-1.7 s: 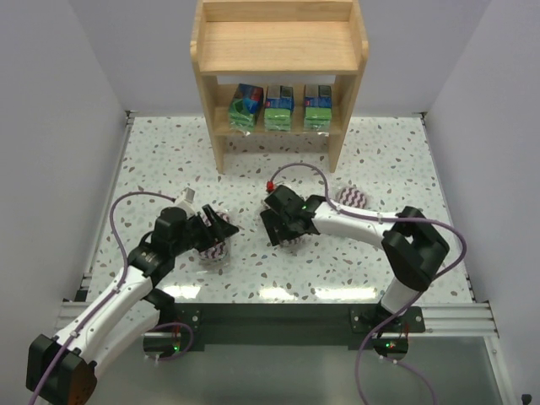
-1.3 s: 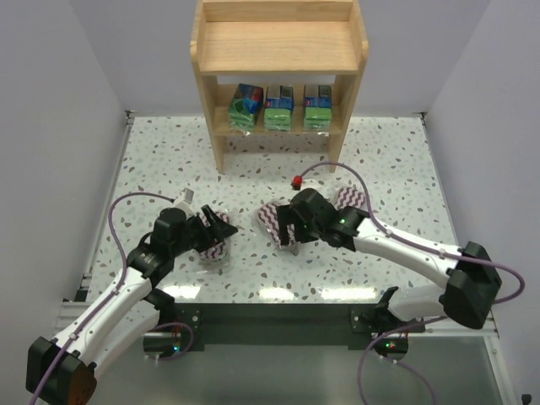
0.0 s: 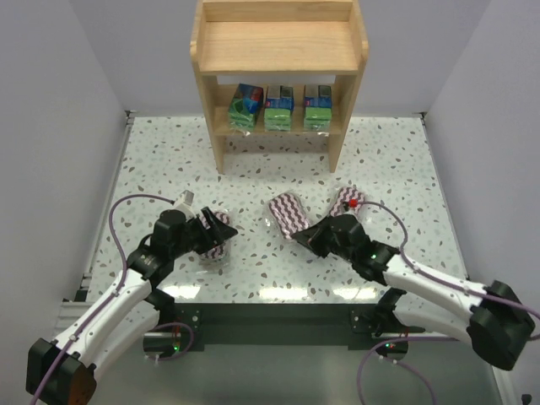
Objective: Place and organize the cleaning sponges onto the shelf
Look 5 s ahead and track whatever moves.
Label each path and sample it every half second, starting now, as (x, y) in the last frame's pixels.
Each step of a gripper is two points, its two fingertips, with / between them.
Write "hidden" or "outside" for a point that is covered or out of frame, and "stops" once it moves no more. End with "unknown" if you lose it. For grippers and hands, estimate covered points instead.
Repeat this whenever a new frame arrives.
purple zigzag sponge pack: (289, 215) (309, 102) (312, 30) (312, 32) (313, 35) stops
purple zigzag sponge pack: (215, 236) (215, 236) (215, 236) (215, 236) (215, 235) (215, 233) (219, 228) (221, 187) (233, 92) (234, 37) (229, 20)
robot's left gripper: (221, 238)/(236, 231) (221, 239)/(236, 231) (219, 235)/(234, 228) (215, 233)/(230, 226) (198, 243)/(216, 230) (204, 269)/(217, 249) (217, 253)/(219, 249) (216, 229)/(217, 228) (230, 122)/(230, 122) (239, 57)/(240, 56) (232, 52)/(234, 37)
robot's right gripper: (294, 236)/(294, 237) (303, 150)/(303, 150) (312, 57)/(312, 57) (316, 34)/(326, 54) (320, 73)/(334, 90) (329, 162)/(349, 169) (325, 211)/(345, 219) (324, 221)/(345, 229) (323, 219)/(344, 227) (324, 210)/(344, 218) (324, 211)/(345, 218)

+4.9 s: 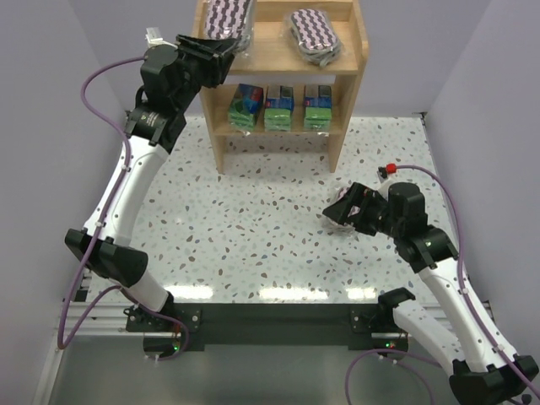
purple zigzag sponge pack: (228, 19) (237, 27) (245, 34) (242, 36) (241, 36) (241, 36) (242, 36) (248, 32) (243, 32) (227, 38) (226, 36)
robot's left gripper: (233, 51)/(234, 39) (230, 57)/(232, 38) (235, 53)/(235, 48) (230, 47)/(230, 47) (207, 37)/(207, 37) (224, 60)/(228, 34) (226, 68)/(232, 37) (235, 59)/(238, 44) (237, 57)/(237, 57) (212, 50)/(212, 50) (215, 50)/(215, 50)

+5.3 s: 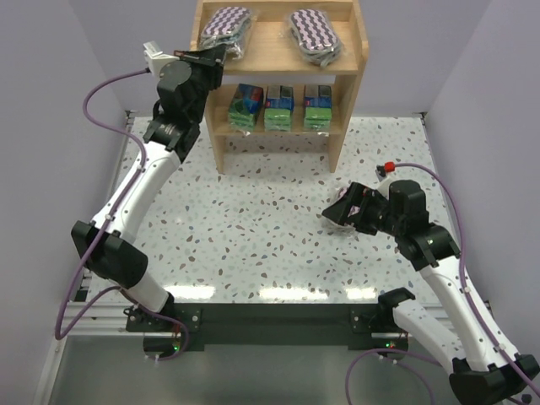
purple zigzag sponge pack: (315, 36) (315, 36) (315, 36) (315, 36) (315, 36) (314, 36) (313, 35) (311, 32) (325, 33) (331, 31) (329, 30)
robot's left gripper: (223, 45)/(223, 45) (230, 56)/(230, 56) (224, 55)/(225, 52) (222, 64)/(233, 34) (207, 94)/(221, 76) (194, 160)/(214, 156) (187, 178)/(209, 175) (179, 185)/(201, 180) (175, 190)/(197, 185) (174, 194)/(196, 188) (173, 196)/(195, 189)
robot's right gripper: (324, 212)/(345, 218) (325, 215)/(346, 221) (325, 215)/(347, 221) (325, 210)/(348, 216) (324, 148)/(346, 158) (324, 62)/(336, 87) (321, 33)/(328, 59) (322, 46)/(322, 46) (334, 48)/(334, 48) (341, 38)/(341, 39) (334, 33)/(336, 47)

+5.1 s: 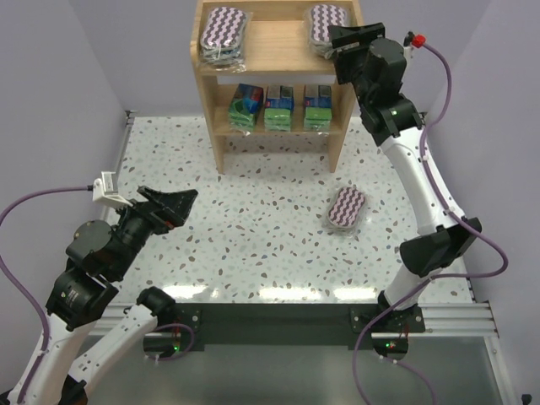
purple zigzag sponge pack: (346, 208) (346, 208) (346, 208) (344, 209) (325, 213) (265, 229) (262, 230) (263, 229) (266, 227) (268, 225) (264, 223)
robot's left gripper: (174, 196)/(195, 189) (188, 202)/(209, 196) (217, 216)/(238, 211) (214, 217)/(234, 213) (213, 219)/(233, 215) (210, 220)/(230, 216) (226, 231)/(226, 231) (243, 252)/(243, 252) (265, 255)/(265, 255) (271, 250)/(271, 250) (267, 248)/(267, 248)
robot's right gripper: (332, 27)/(335, 49) (366, 98)/(376, 119) (347, 191)/(371, 205) (348, 197)/(372, 208) (323, 202)/(341, 209) (268, 216)/(284, 215) (292, 214)/(307, 214) (289, 245)/(306, 248) (284, 237)/(301, 247) (282, 235)/(297, 246) (281, 236)/(281, 237)

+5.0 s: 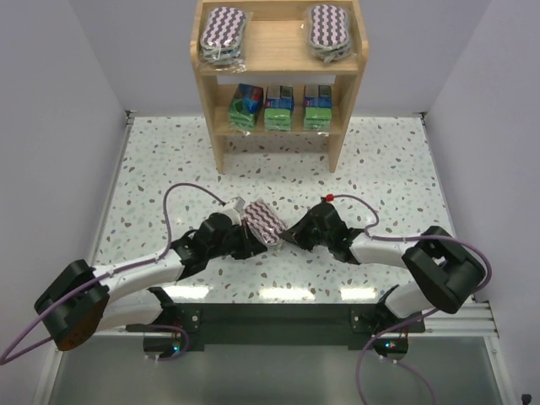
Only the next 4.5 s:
purple zigzag sponge pack: (264, 223) (267, 217) (260, 139) (259, 42) (276, 19) (278, 21) (282, 27) (278, 33) stops
robot's left gripper: (266, 247)/(266, 247) (224, 203)/(224, 203) (193, 210)/(193, 210) (195, 215)/(195, 215) (193, 220)/(193, 220) (193, 221)/(193, 221) (196, 220)/(196, 220) (186, 224)/(207, 214) (194, 213)/(219, 207) (200, 193)/(229, 193)
robot's right gripper: (281, 236)/(282, 237) (288, 230)/(288, 230) (294, 155)/(294, 155) (275, 66)/(275, 67) (282, 41)/(283, 41) (282, 51)/(282, 51) (279, 35)/(285, 53) (281, 30)/(293, 59) (312, 140)/(334, 145) (336, 208)/(361, 206)

